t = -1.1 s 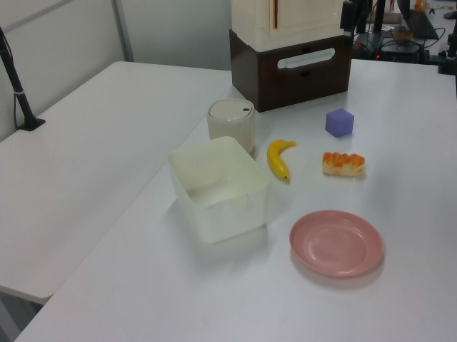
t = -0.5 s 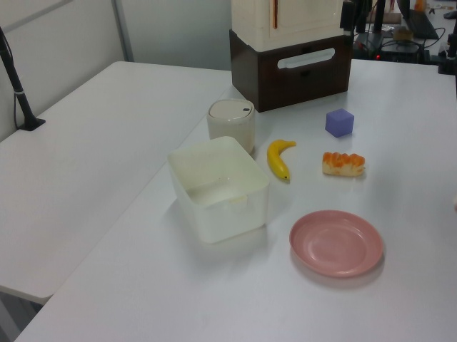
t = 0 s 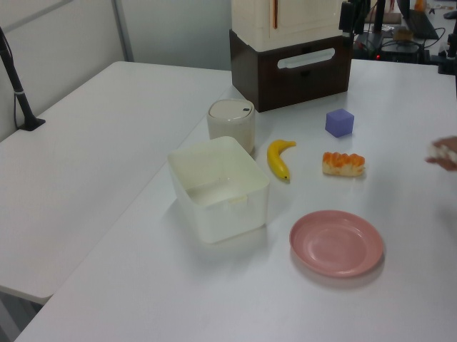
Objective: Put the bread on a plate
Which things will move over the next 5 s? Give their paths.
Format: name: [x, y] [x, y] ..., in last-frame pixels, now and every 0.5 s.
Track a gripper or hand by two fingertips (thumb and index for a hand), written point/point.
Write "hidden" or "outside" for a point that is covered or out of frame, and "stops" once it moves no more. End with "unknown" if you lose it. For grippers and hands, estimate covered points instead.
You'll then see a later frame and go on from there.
bread loaf: [343, 164] [343, 164] [339, 176] stops
crumpled white paper ball: [438, 151] [343, 139] [328, 145] stops
human hand: [426, 160]/[432, 143] [366, 158]/[361, 140] outside outside outside outside outside outside outside outside outside
gripper: [359, 35]/[347, 47] [359, 34]/[347, 46] [358, 26]/[346, 37] [359, 26]/[347, 38] [358, 27]/[346, 38] [357, 30]/[345, 40] [357, 46]/[345, 57] [359, 89]/[336, 99] [359, 141]/[331, 149] [359, 165]/[331, 172] [345, 172]/[328, 176]

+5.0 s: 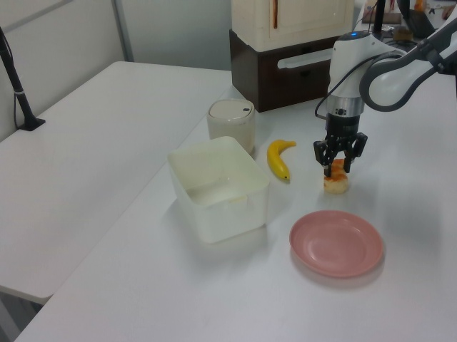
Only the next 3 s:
bread loaf: [336, 176] [327, 171] [331, 196] [350, 222] [356, 230] stops
gripper: [346, 172]/[328, 176] [335, 166]/[322, 169] [339, 190]/[326, 194] [348, 194]/[319, 203] [339, 162]/[311, 172] [346, 86]/[333, 97] [346, 48]/[335, 60]

